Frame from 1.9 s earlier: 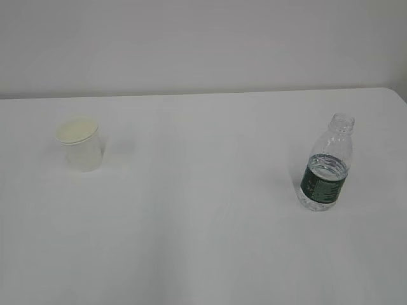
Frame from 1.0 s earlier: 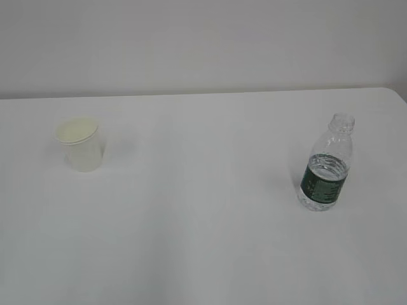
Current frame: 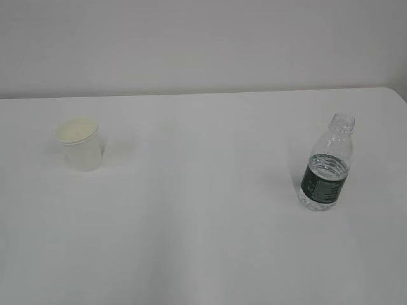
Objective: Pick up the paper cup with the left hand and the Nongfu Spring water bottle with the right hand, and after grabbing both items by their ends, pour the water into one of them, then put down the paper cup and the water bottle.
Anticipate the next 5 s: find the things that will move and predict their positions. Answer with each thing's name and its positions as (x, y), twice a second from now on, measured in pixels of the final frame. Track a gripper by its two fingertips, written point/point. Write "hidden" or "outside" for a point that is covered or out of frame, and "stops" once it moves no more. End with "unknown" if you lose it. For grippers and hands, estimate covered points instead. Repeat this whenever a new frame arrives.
robot's right gripper: outside outside outside outside outside outside outside (394, 90)/outside (383, 126)/outside (382, 164)/outside (357, 195)/(397, 185)

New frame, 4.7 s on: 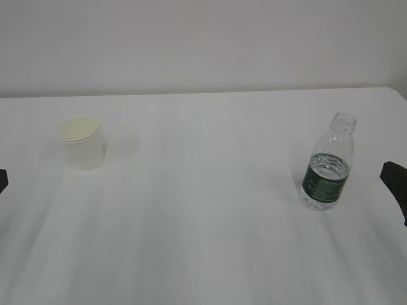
robot's left gripper: outside/(2, 174) outside outside/(18, 196) (29, 219)/(52, 227) (16, 219)/(53, 227) (25, 207)/(55, 213) (35, 184)/(66, 190) stops
robot's right gripper: (383, 173)/outside (348, 203)/(385, 192) (338, 216)/(374, 203) (338, 217)/(374, 202) (340, 216)/(376, 201) (344, 208)/(382, 194) (337, 216)/(378, 203) (316, 209)/(353, 199) (305, 200)/(340, 191) (299, 188)/(335, 181) (299, 184)/(332, 177)

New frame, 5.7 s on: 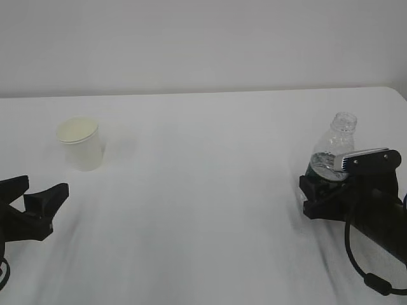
clear water bottle with green label: (328, 163) (328, 163) (331, 150) (339, 127) (340, 125) (342, 122) stops
robot's left gripper: (32, 183)/(64, 189) (32, 183)/(64, 189) (32, 183)/(64, 189) (26, 179)/(59, 185) (41, 172)/(72, 177) (52, 174)/(82, 177) (53, 156)/(82, 160) (58, 158)/(83, 163) (63, 171)/(87, 175) (66, 157)/(89, 161) (67, 149)/(90, 153)
robot's right gripper: (303, 183)/(328, 178) (303, 183)/(327, 178) (304, 170)/(329, 164) (309, 149)/(334, 142) (311, 150)/(337, 143) (313, 145)/(339, 137) stops

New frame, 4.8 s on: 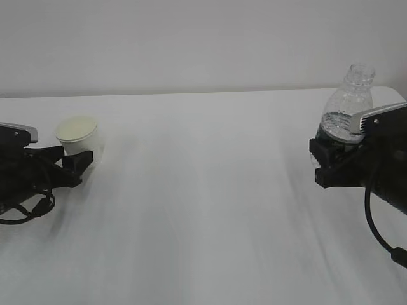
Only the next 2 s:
white paper cup: (80, 142) (80, 139) (85, 132) (88, 130) (93, 129)
robot's left gripper: (66, 151)/(90, 155) (70, 146)/(93, 150) (72, 133)/(95, 138) (74, 135)/(100, 141) (91, 129)/(116, 135)

